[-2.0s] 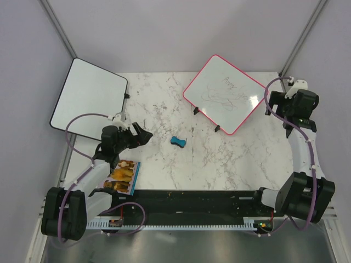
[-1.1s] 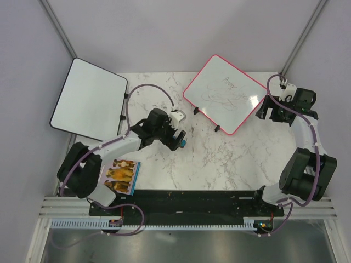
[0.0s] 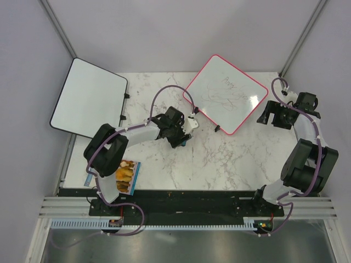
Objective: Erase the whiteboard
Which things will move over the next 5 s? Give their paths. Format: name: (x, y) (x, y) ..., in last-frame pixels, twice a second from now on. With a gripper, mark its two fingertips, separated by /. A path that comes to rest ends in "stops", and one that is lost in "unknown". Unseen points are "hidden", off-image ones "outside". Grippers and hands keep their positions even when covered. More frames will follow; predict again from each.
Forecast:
blue bone-shaped eraser: (178, 142) (179, 140) (179, 139) (183, 131) (188, 122) (193, 115) (201, 102) (202, 98) (216, 98) (232, 104) hidden
robot's left gripper: (176, 135)/(181, 144) (179, 138)/(179, 138) (180, 137)/(180, 137) (183, 128)/(183, 128) (188, 120)/(188, 120) (194, 114)/(194, 114) (202, 101)/(202, 101) (202, 97)/(202, 97) (212, 96)/(212, 96) (238, 107)/(238, 107) (209, 98)/(209, 98)
robot's right gripper: (259, 119)/(274, 123) (261, 117)/(276, 120) (264, 111)/(277, 114) (267, 100)/(275, 104) (263, 91)/(270, 94) (257, 88)/(262, 89) (256, 89)/(256, 89) (256, 91)/(256, 91) (259, 94)/(259, 94) stops

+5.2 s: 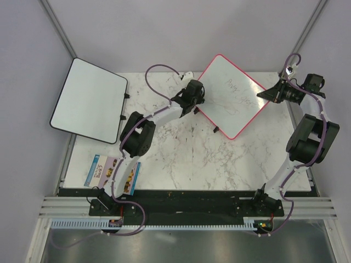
robot's left gripper: (200, 97)/(200, 97) (220, 104)/(220, 104) (241, 115)/(241, 115) (209, 109)/(209, 109) (205, 105)/(205, 105) (237, 109)/(237, 109) (222, 103)/(222, 103) (221, 104)/(221, 104) (247, 125)/(247, 125) (218, 104)/(218, 104) (206, 90)/(206, 90)

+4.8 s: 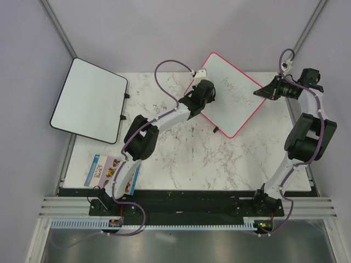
blue bone-shaped eraser: hidden hidden hidden hidden (237, 118) (231, 92) hidden hidden (234, 115) stops
pink-framed whiteboard: (224, 95) (225, 95) (225, 95) (219, 92) (217, 92) (219, 93) (223, 94) stops
robot's left gripper: (209, 93)/(209, 93) (212, 87)/(212, 87) (251, 106)/(251, 106) (243, 124)/(243, 124) (240, 128)/(240, 128) (230, 92)/(230, 92) (229, 88)/(229, 88) (254, 104)/(254, 104) (222, 86)/(222, 86) (209, 106)/(221, 112) (214, 104)/(224, 118)
robot's right gripper: (256, 93)/(256, 93) (256, 95)/(256, 95) (256, 95)/(256, 95) (248, 91)/(248, 91) (248, 91)/(248, 91) (249, 91)/(249, 91) (252, 93)/(252, 93) stops

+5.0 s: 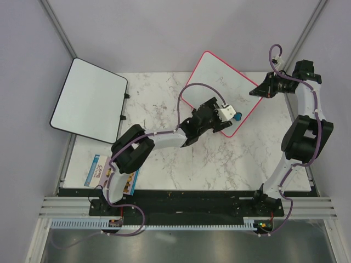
blue bone-shaped eraser: (234, 115) (234, 115) (234, 115) (234, 115) (234, 115) hidden (237, 92) hidden (236, 91) (219, 80) (224, 90)
robot's left gripper: (215, 103)/(225, 118) (227, 107)/(232, 123) (233, 110)/(236, 121) (234, 111)/(236, 120) (235, 110)/(236, 115) (235, 101)/(237, 105) (237, 91)/(240, 95) (248, 106)/(250, 111) (235, 88)/(238, 92) (212, 76)/(216, 78) (226, 92)/(229, 96)

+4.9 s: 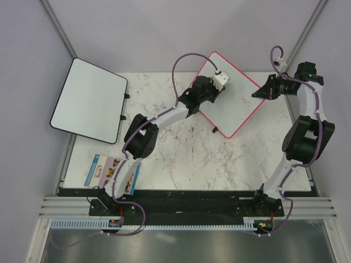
blue bone-shaped eraser: (220, 88) (238, 96) (220, 84) (216, 87) (224, 92) (219, 86) (217, 76) (236, 84) hidden hidden (237, 86)
robot's left gripper: (219, 89)/(222, 92) (238, 95)/(240, 98) (217, 82)/(220, 84) (213, 87)/(217, 88) (225, 95)/(229, 96) (212, 82)/(216, 82) (219, 75)/(223, 77) (233, 82)/(236, 84) (199, 75)/(203, 75) (243, 89)/(247, 91) (231, 86)/(234, 87)

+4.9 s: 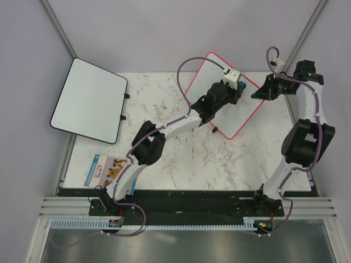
blue bone-shaped eraser: (240, 89) (227, 79) (219, 76) (224, 88) (226, 92) (221, 84) (220, 80) (220, 80) (218, 83) (201, 87) (185, 97)
robot's left gripper: (237, 87)/(241, 89) (224, 79)/(228, 80) (218, 75)/(222, 76) (227, 89)/(231, 89) (223, 91)/(227, 91) (219, 84)/(222, 83) (217, 78)/(221, 78) (221, 81)/(225, 82) (221, 84)/(225, 85) (198, 87)/(201, 85) (186, 98)/(189, 97)

